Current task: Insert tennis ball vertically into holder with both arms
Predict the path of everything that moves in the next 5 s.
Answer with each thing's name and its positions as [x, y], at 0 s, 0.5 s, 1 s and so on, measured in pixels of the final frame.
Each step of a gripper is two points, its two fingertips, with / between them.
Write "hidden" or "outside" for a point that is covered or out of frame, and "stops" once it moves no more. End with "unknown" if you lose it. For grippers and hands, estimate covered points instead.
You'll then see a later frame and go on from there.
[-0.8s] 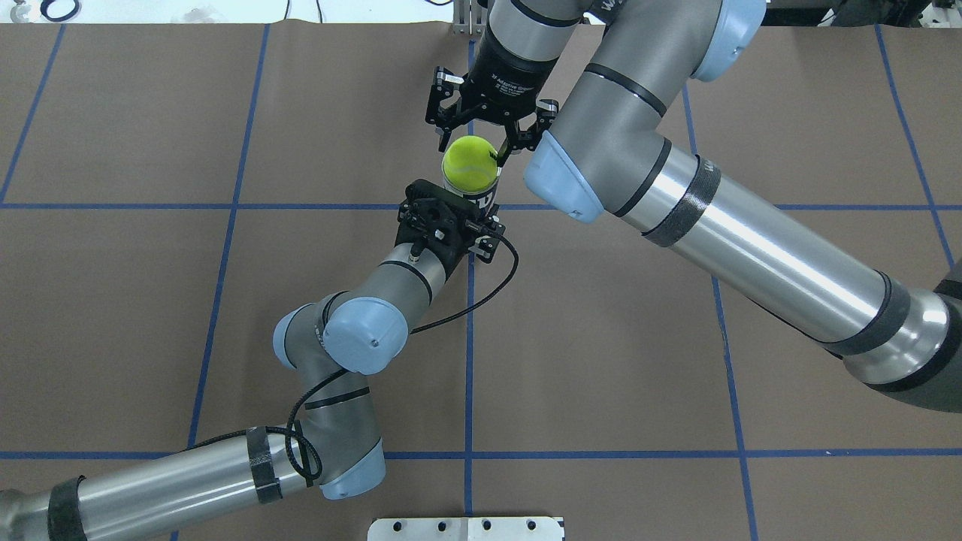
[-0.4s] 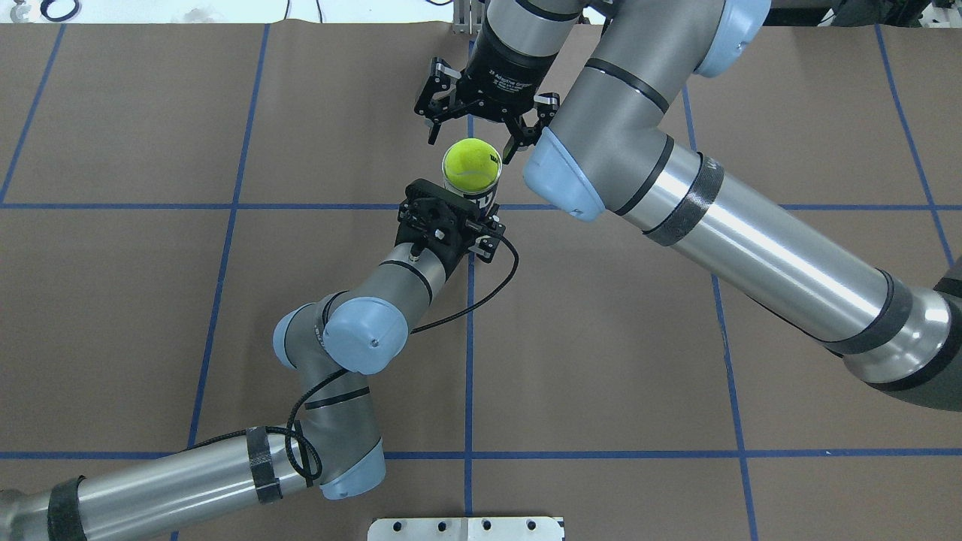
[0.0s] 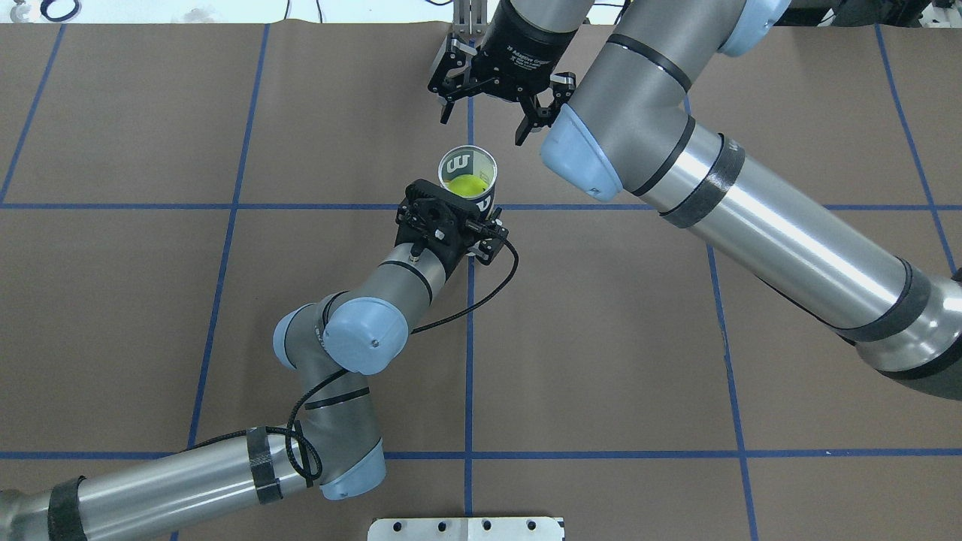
yellow tennis ball: [469, 194] [471, 203] [481, 207] [485, 211] [481, 211] [472, 207] stops
clear tennis ball can: [469, 194] [471, 195] [483, 200] [487, 205] [482, 204] [473, 200] stops
robot's left gripper: [446, 188]/[495, 211] [446, 188]/[496, 212] [455, 200]/[505, 226] [458, 200]/[509, 227] [456, 199]/[507, 226] [447, 199]/[497, 225] [440, 200]/[490, 227] [423, 217]/[472, 244] [411, 250]/[458, 281] [355, 282]/[404, 319] [216, 199]/[272, 228]
robot's right gripper: [445, 120]/[513, 139] [459, 106]/[526, 126] [475, 78]/[543, 102] [484, 63]/[552, 88] [487, 65]/[554, 90] [486, 64]/[553, 89] [486, 64]/[554, 88] [488, 58]/[556, 83] [494, 46]/[562, 73] [537, 27]/[603, 55] [664, 41]/[723, 56]

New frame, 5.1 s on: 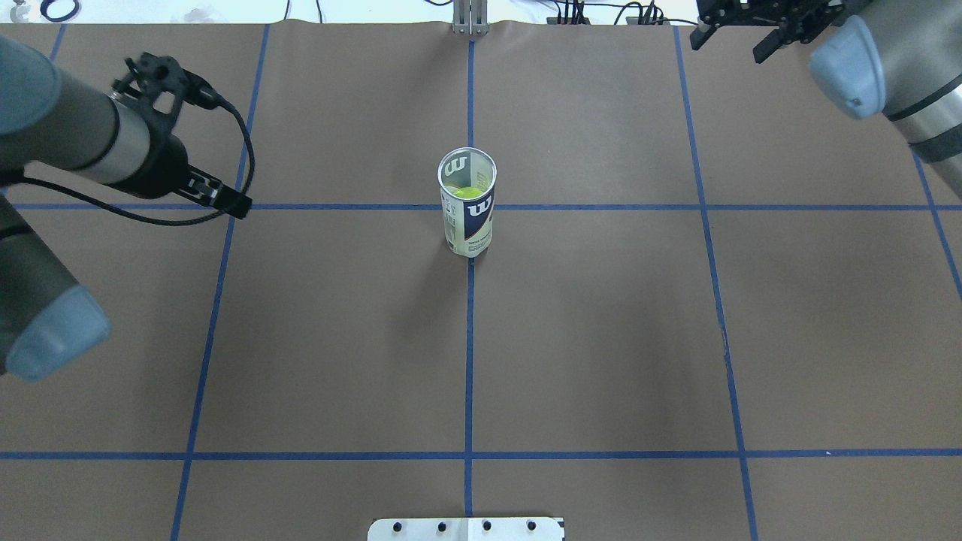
robot's left gripper: [186, 183]/[243, 211] [35, 125]/[96, 137] outside outside outside outside outside outside outside outside outside
robot's right gripper: [690, 45]/[747, 57] [828, 92]/[879, 92] [894, 143]/[947, 142] [951, 159]/outside outside outside stops

